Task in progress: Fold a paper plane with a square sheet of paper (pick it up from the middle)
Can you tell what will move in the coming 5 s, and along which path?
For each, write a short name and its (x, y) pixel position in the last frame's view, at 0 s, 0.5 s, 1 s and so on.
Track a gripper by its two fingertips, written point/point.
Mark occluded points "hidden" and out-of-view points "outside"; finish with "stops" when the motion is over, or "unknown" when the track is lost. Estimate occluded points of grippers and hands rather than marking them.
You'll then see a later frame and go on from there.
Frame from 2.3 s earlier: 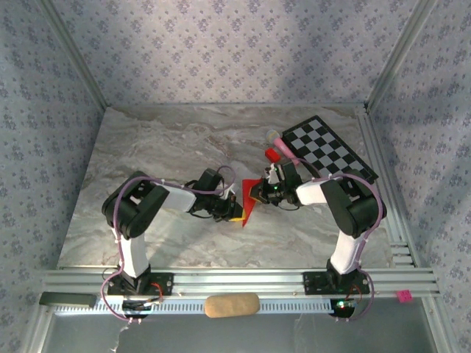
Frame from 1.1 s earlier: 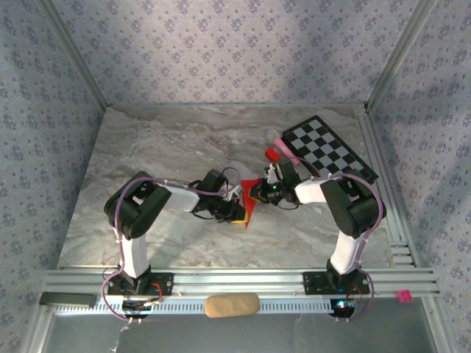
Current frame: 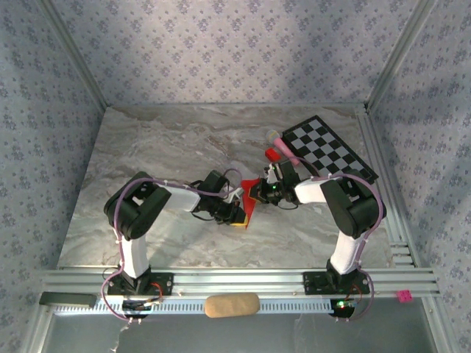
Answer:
robot's left gripper: (246, 225)/(247, 224) (239, 227)/(242, 227) (254, 206)/(255, 205) (254, 211)/(255, 210) (250, 217)/(250, 217) (248, 223)/(249, 223) (246, 229)/(246, 229) (242, 226)/(242, 226) (253, 204)/(253, 204) (252, 208)/(252, 208) (247, 213)/(247, 213)

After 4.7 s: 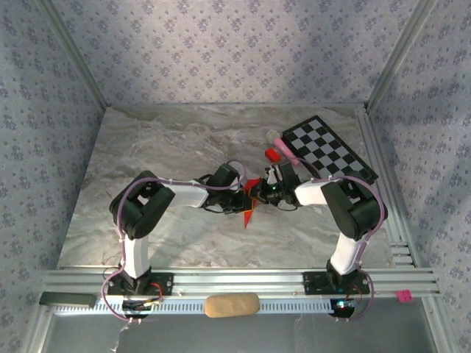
red folded paper: (250, 196) (245, 202) (244, 203) (245, 203) (245, 204) (244, 204) (244, 204) (243, 204) (241, 206) stops
robot's left gripper: (251, 209)/(251, 209) (243, 217)/(244, 217) (242, 217)/(243, 217) (242, 218)/(242, 218) (242, 218)/(242, 218) (241, 218)/(242, 218) (241, 218)/(241, 218) (240, 218)/(241, 218) (238, 220)/(239, 220) (241, 213)/(242, 213) (243, 219)/(245, 219)
robot's right gripper: (250, 195)/(251, 196) (257, 188)/(258, 189) (246, 201)/(246, 202) (253, 194)/(254, 195) (263, 187)/(264, 187) (250, 189)/(252, 190) (254, 190)/(255, 191) (255, 180)/(257, 181) (248, 199)/(248, 199) stops

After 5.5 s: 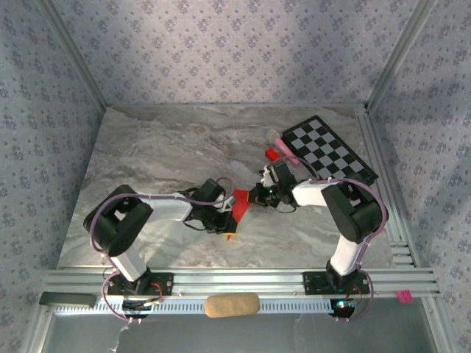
robot's left gripper: (235, 233)/(237, 233) (224, 243)/(225, 243) (236, 209)/(237, 209) (240, 213)/(241, 213) (241, 213)/(242, 213) (237, 204)/(240, 203) (229, 208)/(232, 207) (231, 213)/(234, 212) (233, 217)/(236, 216) (235, 220)/(239, 219) (238, 216)/(238, 215)
robot's right gripper: (249, 200)/(249, 200) (249, 200)/(249, 200) (249, 200)/(249, 200) (250, 199)/(250, 199) (258, 188)/(259, 188) (259, 192)/(261, 193) (251, 201)/(254, 202) stops

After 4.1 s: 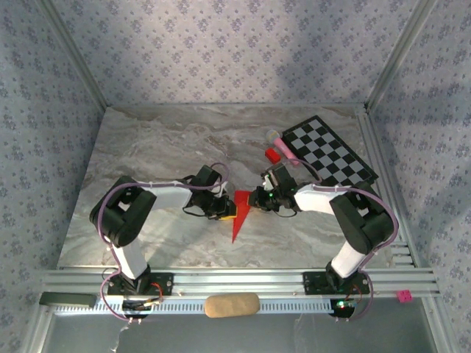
red folded paper: (241, 208) (240, 205) (238, 201) (236, 199) (234, 203) stops
robot's right gripper: (249, 203)/(252, 204) (249, 204)/(252, 205) (251, 202)/(254, 203) (241, 198)/(249, 201) (238, 199)/(241, 200) (240, 202)/(242, 203) stops

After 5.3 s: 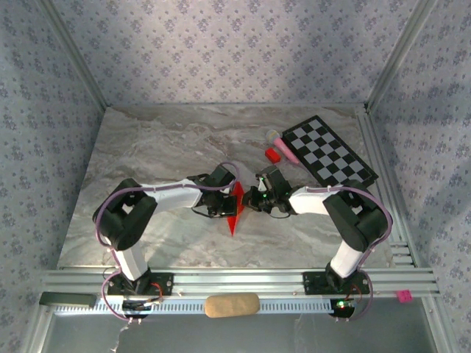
red folded paper: (234, 207) (224, 200) (219, 198) (217, 196) (218, 196) (219, 196) (222, 194) (221, 192) stops
robot's left gripper: (234, 215)/(235, 215) (222, 208)/(223, 208) (214, 205)/(214, 205) (214, 205)/(215, 205) (212, 205)/(216, 205) (213, 204)/(221, 203) (214, 201)/(224, 201) (214, 200)/(225, 200) (214, 195)/(226, 194) (189, 176)/(209, 173) (136, 177)/(163, 173)
robot's right gripper: (242, 203)/(243, 203) (247, 193)/(254, 197) (252, 195)/(259, 199) (251, 196)/(259, 199) (251, 197)/(258, 200) (250, 196)/(258, 200) (253, 196)/(261, 200) (253, 196)/(261, 199) (255, 194)/(264, 197) (269, 172)/(294, 174) (306, 171)/(333, 171)

